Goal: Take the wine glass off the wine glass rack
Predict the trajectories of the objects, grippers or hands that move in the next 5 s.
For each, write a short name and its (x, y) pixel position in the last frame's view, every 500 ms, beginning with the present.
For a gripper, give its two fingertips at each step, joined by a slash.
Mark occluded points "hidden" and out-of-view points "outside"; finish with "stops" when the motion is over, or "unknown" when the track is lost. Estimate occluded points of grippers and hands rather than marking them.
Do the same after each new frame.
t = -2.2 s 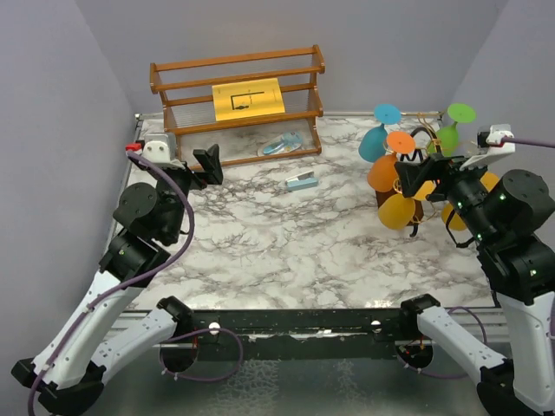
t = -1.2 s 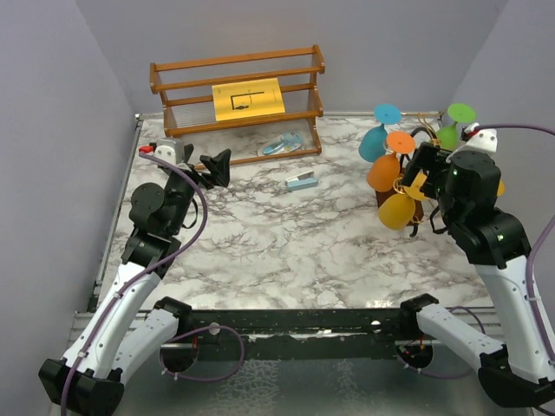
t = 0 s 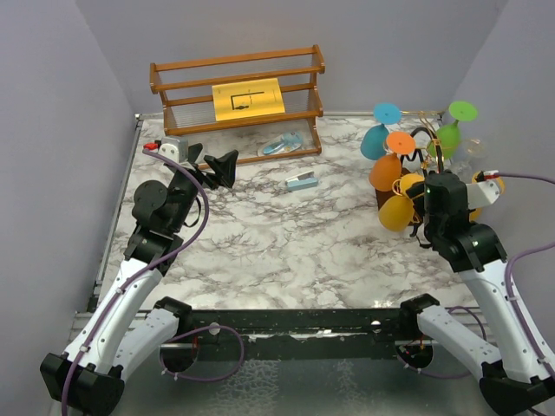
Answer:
yellow wine glass: (401, 204) (404, 206) (408, 208) (410, 207) (412, 206) (413, 204) (417, 205) (415, 213) (385, 214) (353, 199) (344, 200)
robot's left gripper: (203, 143)/(236, 150) (203, 143)/(236, 150) (205, 143)/(238, 150) (205, 143)/(238, 150) (205, 143)/(238, 150) (206, 143)/(238, 150) (206, 143)/(239, 151) (213, 145)/(244, 153) (235, 159)/(261, 165) (277, 208)/(280, 210) (310, 219)/(304, 225)
robot's right gripper: (418, 185)/(430, 202) (421, 187)/(425, 193) (419, 185)/(420, 187) (420, 182)/(420, 183) (424, 183)/(424, 184) (426, 181)/(426, 182) (431, 182)/(431, 183) (433, 194)/(433, 195) (405, 198)/(405, 199) (380, 179)/(380, 180) (380, 181)/(379, 181)

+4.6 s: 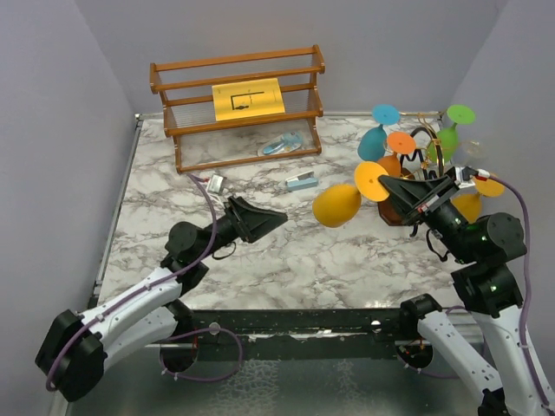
yellow wine glass: (349, 197) (344, 201) (339, 205) (333, 206) (323, 205) (300, 212) (256, 214) (226, 205) (217, 212) (210, 218) (209, 221)
robot's left gripper: (287, 213)/(287, 215) (312, 217)/(305, 224) (315, 215)/(306, 218) (311, 214)/(310, 214) (305, 210)/(304, 211) (299, 209)/(300, 209) (268, 215)/(269, 215) (235, 196)/(237, 196) (225, 206)/(226, 206) (223, 216)/(224, 216) (215, 216)/(229, 218)
robot's right gripper: (379, 177)/(378, 178) (379, 181)/(379, 181) (378, 184)/(377, 184) (378, 185)/(374, 189) (402, 177)/(396, 191) (416, 184)/(436, 192) (425, 186)/(453, 194) (407, 175)/(437, 182) (388, 192)/(421, 183) (387, 197)/(419, 186) (387, 198)/(418, 188)

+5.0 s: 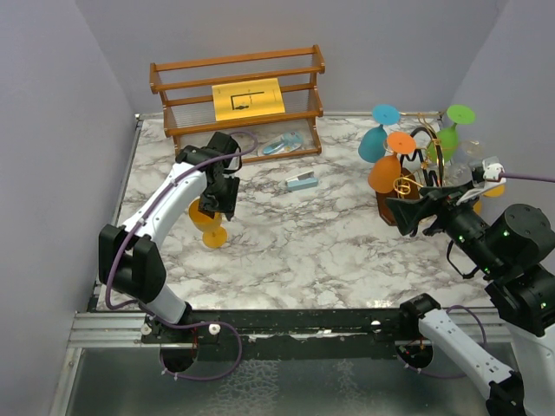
robot's left gripper: (215, 217)/(229, 218) (218, 179)/(245, 180) (244, 161)/(269, 167) (251, 164)/(273, 176) stops
robot's right gripper: (387, 198)/(418, 188) (384, 206)/(416, 197) (380, 170)/(411, 179) (386, 134)/(413, 151) (402, 133)/(422, 155) (406, 137)/(419, 155) (404, 142)/(414, 156) (405, 143)/(410, 150) (406, 143)/(407, 146) (404, 143)/(404, 144) (407, 140)/(407, 141)

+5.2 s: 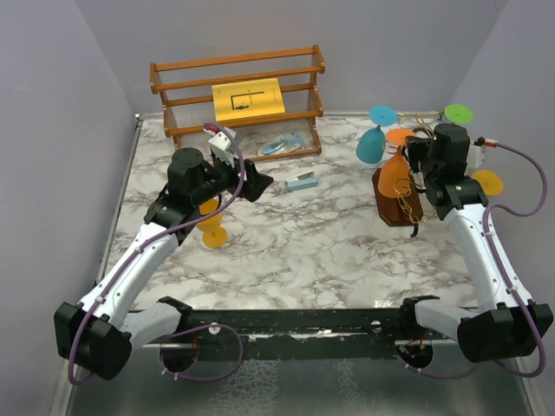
orange wine glass: (396, 166) (396, 169) (380, 168) (357, 165) (333, 159) (324, 161) (320, 166) (316, 168) (309, 173) (300, 177) (287, 181)
robot's left gripper: (251, 164)/(273, 178) (251, 165)/(273, 179) (250, 166)/(274, 181) (256, 176)/(276, 182) (291, 188)/(296, 184) (304, 190)/(299, 180) (304, 186)/(294, 181) (297, 183)/(293, 181) (291, 180)/(290, 180) (278, 192)/(277, 192) (275, 190)/(275, 190)
robot's right gripper: (410, 139)/(410, 140) (414, 142)/(414, 143) (405, 147)/(405, 148) (369, 140)/(370, 141) (352, 132)/(352, 133) (346, 135)/(345, 136) (344, 137)/(344, 138) (345, 137)/(345, 138) (344, 141)/(342, 147) (349, 138)/(347, 161) (365, 137)/(381, 156)

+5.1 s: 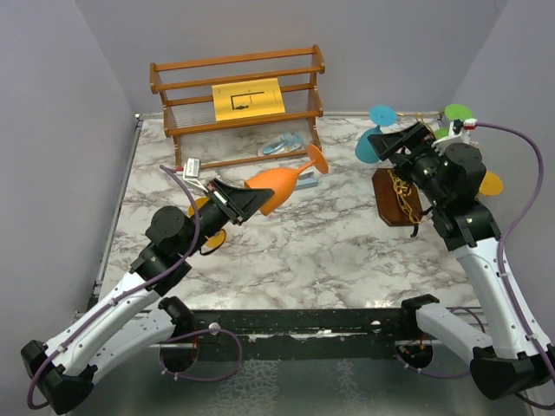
orange wine glass: (284, 182) (272, 201) (253, 214) (244, 220) stops
robot's left gripper: (273, 190)/(273, 190) (279, 204)/(280, 203) (264, 215)/(265, 215) (258, 218)/(260, 219) (255, 220)/(256, 220) (254, 223)/(256, 223) (249, 223)/(257, 225) (246, 205)/(265, 211) (238, 181)/(271, 190) (239, 171)/(271, 184) (232, 172)/(265, 186)
robot's right gripper: (371, 137)/(390, 154) (388, 144)/(416, 144) (389, 152)/(419, 152) (392, 154)/(422, 154) (392, 156)/(423, 156) (394, 158)/(425, 158) (395, 158)/(426, 158) (397, 156)/(427, 156) (391, 158)/(421, 161) (388, 135)/(417, 148) (379, 115)/(408, 130)

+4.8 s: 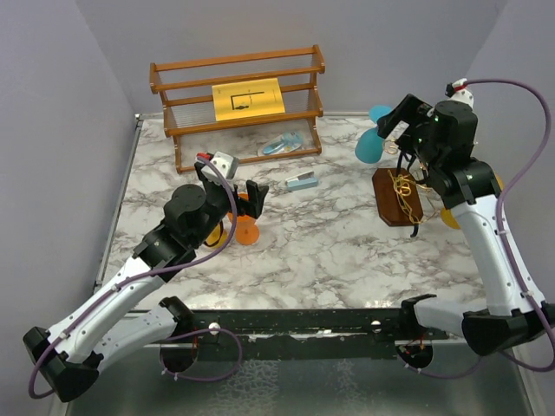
blue wine glass: (374, 136) (374, 136) (374, 136) (374, 136) (375, 140) (375, 142) (384, 141) (387, 140) (382, 135) (377, 130) (379, 129)
robot's right gripper: (382, 120)/(411, 135) (374, 108)/(401, 123) (379, 105)/(402, 118) (383, 109)/(399, 120) (384, 116)/(394, 123) (387, 116)/(391, 120) (390, 115)/(391, 117) (389, 113)/(390, 114) (386, 108)/(386, 109) (384, 104)/(384, 105) (390, 103)/(390, 104)

